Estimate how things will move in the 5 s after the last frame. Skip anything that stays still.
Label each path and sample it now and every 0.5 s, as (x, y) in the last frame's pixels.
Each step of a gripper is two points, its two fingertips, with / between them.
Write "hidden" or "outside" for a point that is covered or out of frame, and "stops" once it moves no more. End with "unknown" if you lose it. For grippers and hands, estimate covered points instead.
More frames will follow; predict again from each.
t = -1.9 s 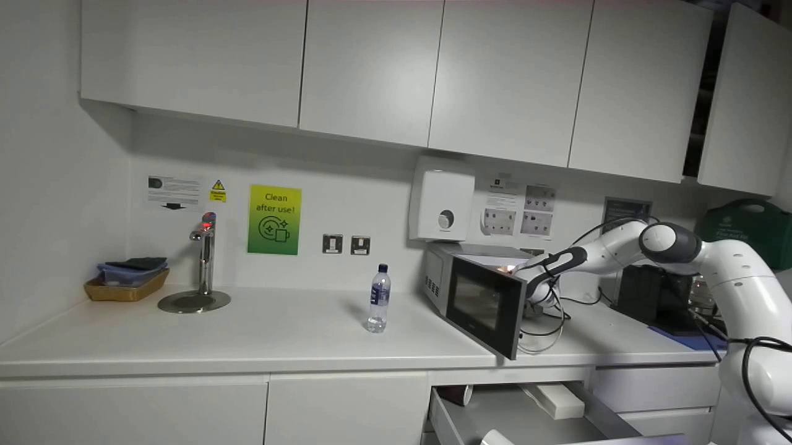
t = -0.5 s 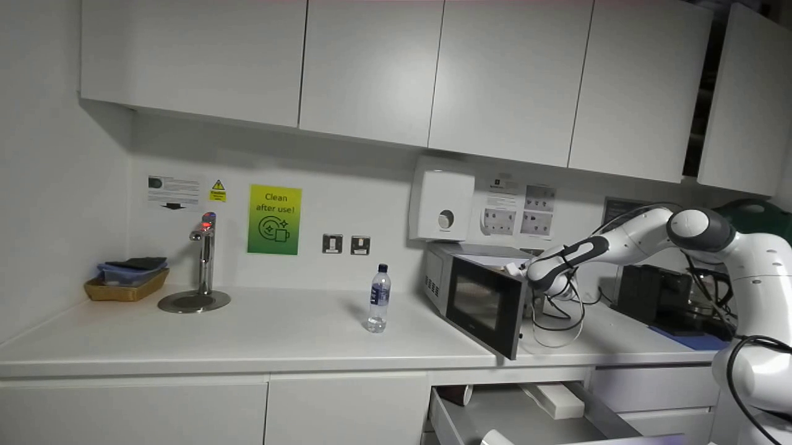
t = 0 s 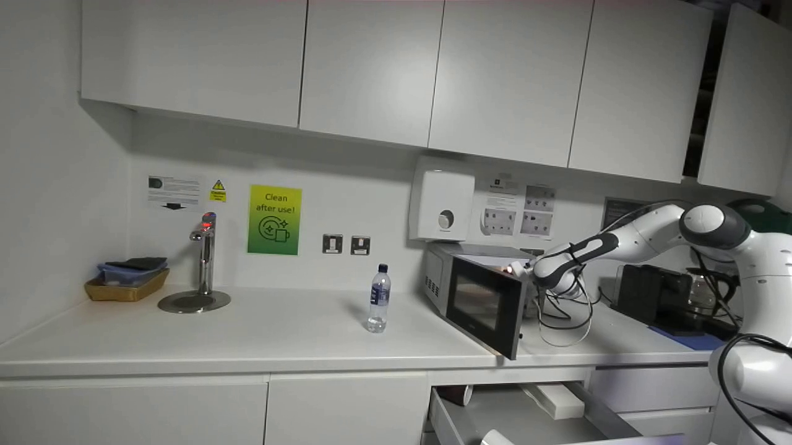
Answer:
white plate: hidden hidden hidden (514, 303) (520, 304) (529, 304) (535, 308) (542, 304) (544, 302) stops
gripper: (496, 293)/(496, 293) (502, 294)/(501, 293) (511, 293)/(510, 292) (521, 293)/(520, 292) (533, 295)/(533, 294) (548, 300)/(547, 300) (557, 302)/(556, 302) (565, 297)/(564, 296) (568, 296)/(567, 295) stops

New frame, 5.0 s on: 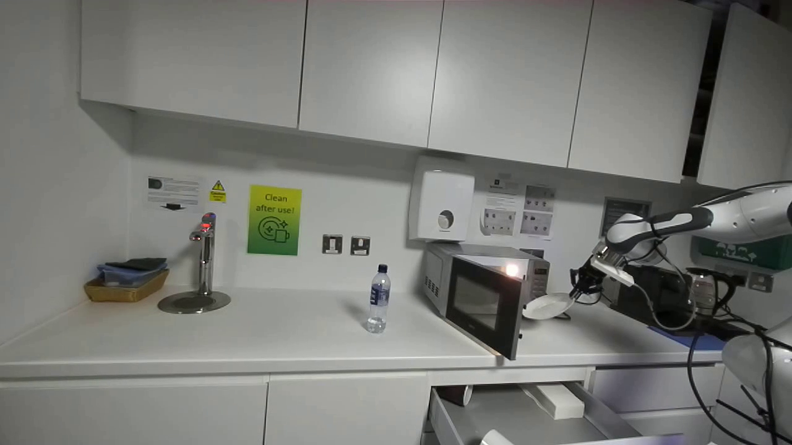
white plate: (548, 307) (557, 309) (559, 304) (561, 300) (559, 295) (559, 296) (561, 299) (572, 308) (569, 309) (568, 310) (572, 316)
gripper: (572, 299)/(571, 299) (584, 302)/(583, 302) (599, 303)/(598, 303) (596, 300)/(595, 299) (584, 293)/(584, 292) (585, 292)/(584, 292) (586, 297)/(585, 297) (600, 304)/(599, 304) (597, 305)/(596, 305) (593, 308)/(593, 307) (594, 313)/(594, 313)

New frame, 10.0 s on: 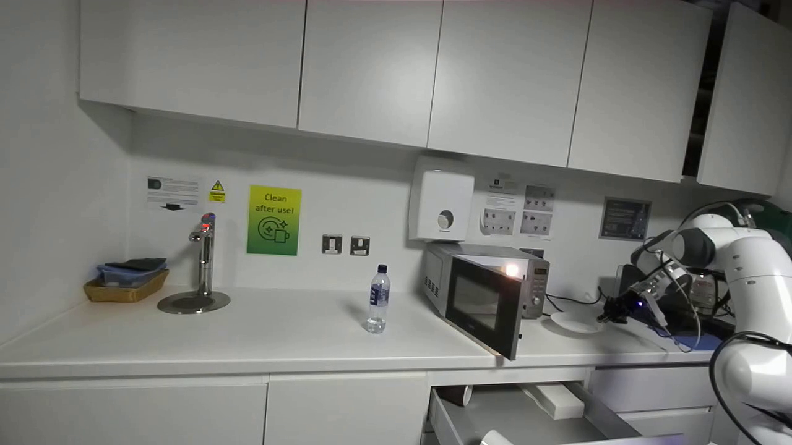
gripper: (599, 324)/(599, 323) (602, 329)/(601, 328) (601, 332)/(600, 331) (601, 333)/(600, 332) (604, 335)/(598, 325) (609, 334)/(599, 318) (609, 327)/(600, 312) (607, 309)/(596, 294) (596, 296)/(584, 282) (589, 293)/(578, 279) (588, 295)/(577, 280)

